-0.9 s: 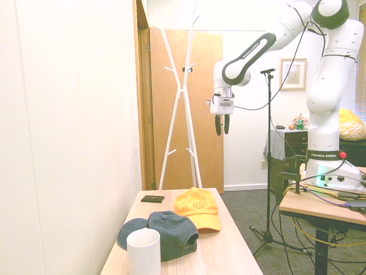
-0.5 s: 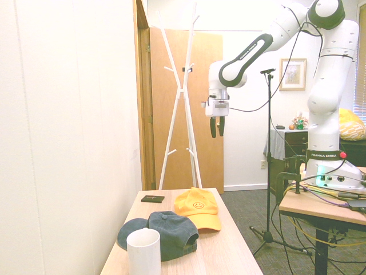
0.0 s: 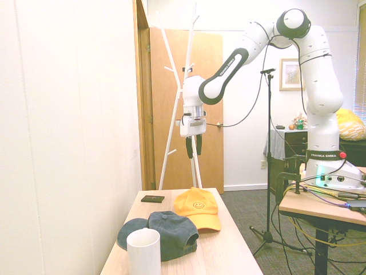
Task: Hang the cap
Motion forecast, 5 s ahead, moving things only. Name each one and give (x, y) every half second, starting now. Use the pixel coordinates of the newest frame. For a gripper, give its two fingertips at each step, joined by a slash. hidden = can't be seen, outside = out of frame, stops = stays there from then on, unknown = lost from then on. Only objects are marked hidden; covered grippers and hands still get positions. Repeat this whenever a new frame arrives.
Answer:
yellow smiley cap: (198, 208) (198, 208) (198, 208) (198, 208) (198, 207) (195, 202) (195, 184) (196, 151) (194, 121) (193, 95) (193, 86)
robot gripper: (190, 158)/(199, 155) (189, 182)/(196, 175) (189, 191)/(195, 184) (189, 196)/(195, 190) (191, 195)/(193, 192) (189, 190)/(191, 188) (191, 170)/(193, 168) (193, 137)/(194, 135) (191, 108)/(192, 106) (189, 82)/(190, 81) (188, 75)/(189, 73)

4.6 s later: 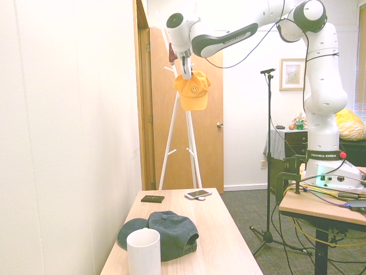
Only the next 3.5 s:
yellow smiley cap: (193, 89) (193, 85) (193, 81) (192, 79) (191, 83) (191, 87) stops
robot gripper: (188, 77)/(189, 76) (188, 74)/(189, 73) (188, 70)/(189, 69) (188, 70)/(189, 69) (187, 73)/(189, 71) (187, 75)/(189, 71) (186, 77)/(189, 70) (186, 79)/(190, 70)

